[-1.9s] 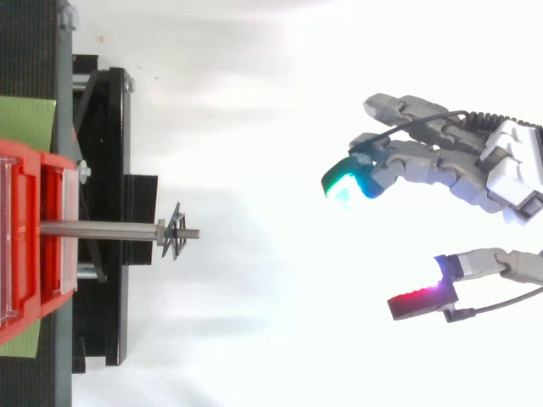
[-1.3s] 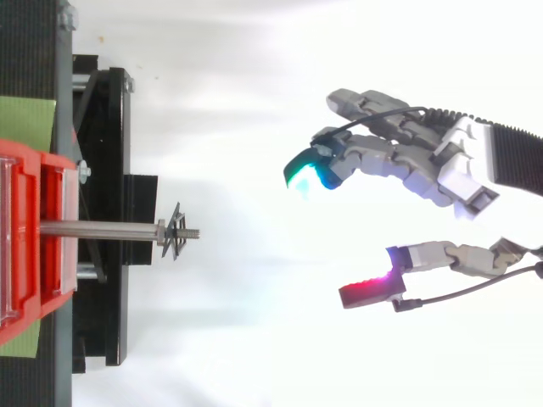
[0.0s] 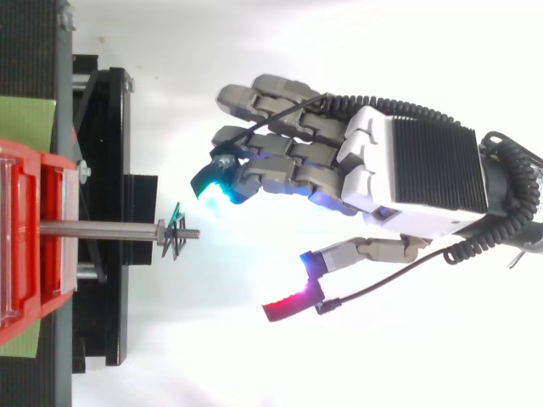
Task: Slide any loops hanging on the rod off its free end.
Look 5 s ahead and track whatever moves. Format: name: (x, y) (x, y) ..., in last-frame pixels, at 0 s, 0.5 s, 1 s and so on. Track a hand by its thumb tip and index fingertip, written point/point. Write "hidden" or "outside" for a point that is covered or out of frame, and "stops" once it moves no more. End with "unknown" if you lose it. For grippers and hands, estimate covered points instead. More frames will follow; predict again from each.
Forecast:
black rectangular loop: (171, 230) (171, 230) (171, 230) (171, 230) (171, 230) (171, 230) (171, 230) (170, 231) (170, 234) (170, 236) (171, 242)
five-fingered robot hand: (262, 296)/(206, 211) (238, 261)/(195, 187) (208, 273)/(161, 206) (203, 272)/(154, 206) (210, 265)/(160, 198) (202, 267)/(151, 199) (204, 261)/(155, 194) (198, 266)/(146, 197) (196, 275)/(143, 206) (207, 276)/(159, 210) (203, 284)/(153, 219)

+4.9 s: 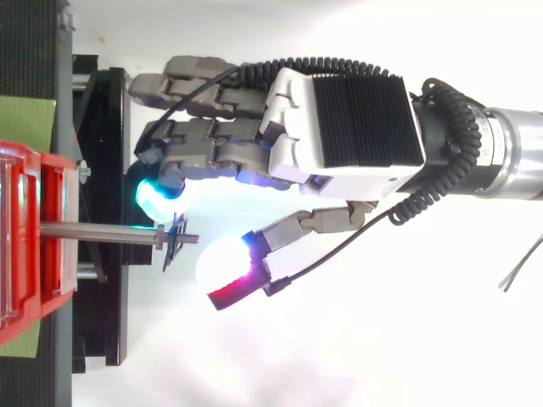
five-fingered robot hand: (204, 283)/(154, 218) (201, 285)/(151, 222) (199, 285)/(149, 222) (199, 281)/(148, 218) (199, 276)/(158, 215) (197, 274)/(170, 215) (189, 282)/(160, 221) (185, 280)/(157, 222) (183, 280)/(157, 224) (177, 268)/(163, 227) (175, 267)/(168, 232)

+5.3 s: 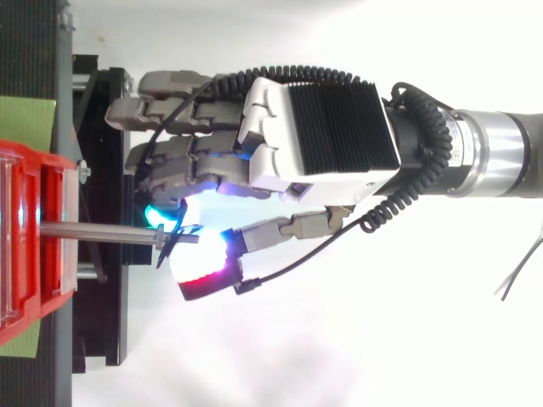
black rectangular loop: (171, 239) (185, 231) (199, 223) (206, 201) (212, 179) (213, 175) stops
black rectangular loop: (176, 239) (197, 235) (217, 231) (232, 243) (247, 256) (246, 291) (246, 324) (234, 318) (220, 289) stops
black rectangular loop: (184, 237) (213, 229) (241, 222) (253, 241) (266, 261) (266, 297) (273, 333) (285, 365) (276, 335) (278, 332) (281, 329)
five-fingered robot hand: (176, 271)/(169, 236) (210, 268)/(202, 235) (245, 264)/(234, 234) (255, 276)/(245, 241) (264, 289)/(257, 249) (261, 329)/(258, 289) (260, 374)/(262, 338) (271, 399)/(265, 353) stops

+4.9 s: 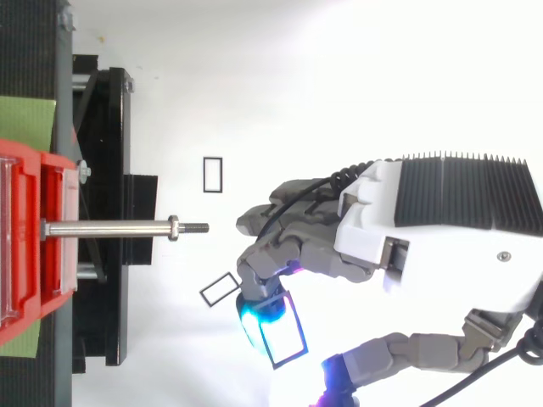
black rectangular loop: (281, 330) (281, 326) (281, 324) (292, 348) (297, 344) (300, 333) (303, 321) (291, 328) (286, 330) stops
five-fingered robot hand: (275, 403)/(266, 354) (267, 396)/(266, 350) (261, 388)/(266, 349) (266, 388)/(269, 349) (272, 383)/(274, 346) (277, 375)/(280, 342) (283, 368)/(286, 339) (269, 380)/(273, 348) (263, 385)/(267, 351) stops

